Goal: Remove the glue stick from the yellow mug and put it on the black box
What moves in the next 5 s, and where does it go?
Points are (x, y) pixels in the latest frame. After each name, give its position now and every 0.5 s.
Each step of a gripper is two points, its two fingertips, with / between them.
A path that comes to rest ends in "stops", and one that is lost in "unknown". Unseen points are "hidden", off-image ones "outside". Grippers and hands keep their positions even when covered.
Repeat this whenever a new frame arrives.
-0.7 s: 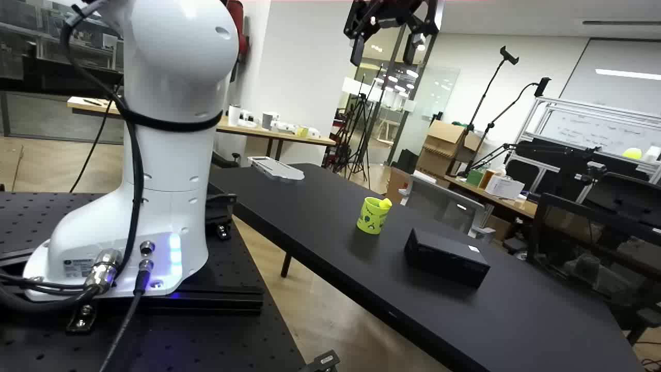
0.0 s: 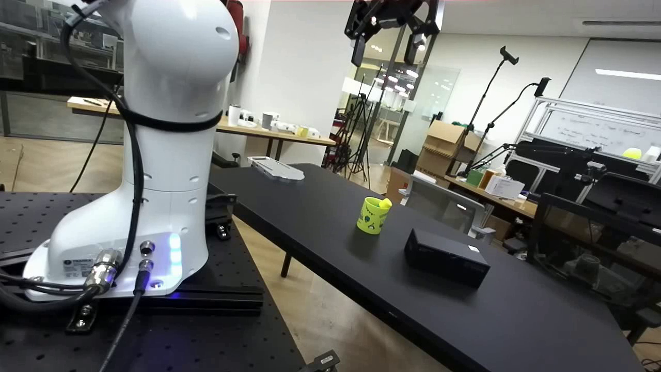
yellow and green glue stick: (377, 214) (377, 214) (377, 214) (377, 214) (377, 214) (377, 214) (377, 214) (381, 210) (392, 200) (403, 189) (423, 189)
black two-finger gripper: (355, 65)/(408, 64) (377, 109)/(422, 113) (398, 154)/(436, 161) (403, 174)/(427, 184) (401, 177)/(423, 187) (390, 191)/(409, 203) (384, 200)/(399, 212) (388, 198)/(398, 208) (400, 188)/(409, 196) (412, 177)/(419, 185) (432, 175)/(439, 182)

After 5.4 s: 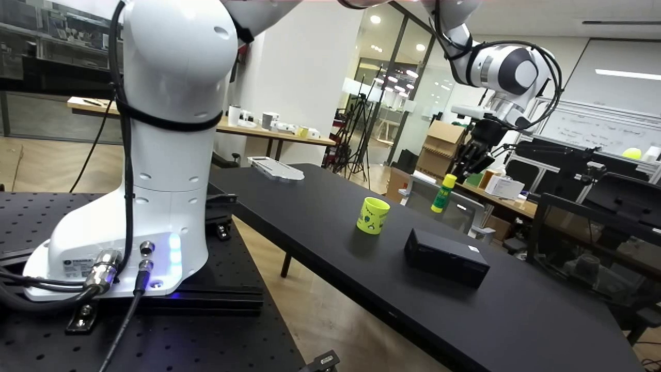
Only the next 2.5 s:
yellow and green glue stick: (443, 193) (453, 210) (452, 220) (448, 225) stops
black two-finger gripper: (451, 177)/(459, 183) (459, 190)/(468, 196) (458, 199)/(468, 205) (454, 205)/(463, 211) (450, 204)/(459, 210) (448, 204)/(463, 212)

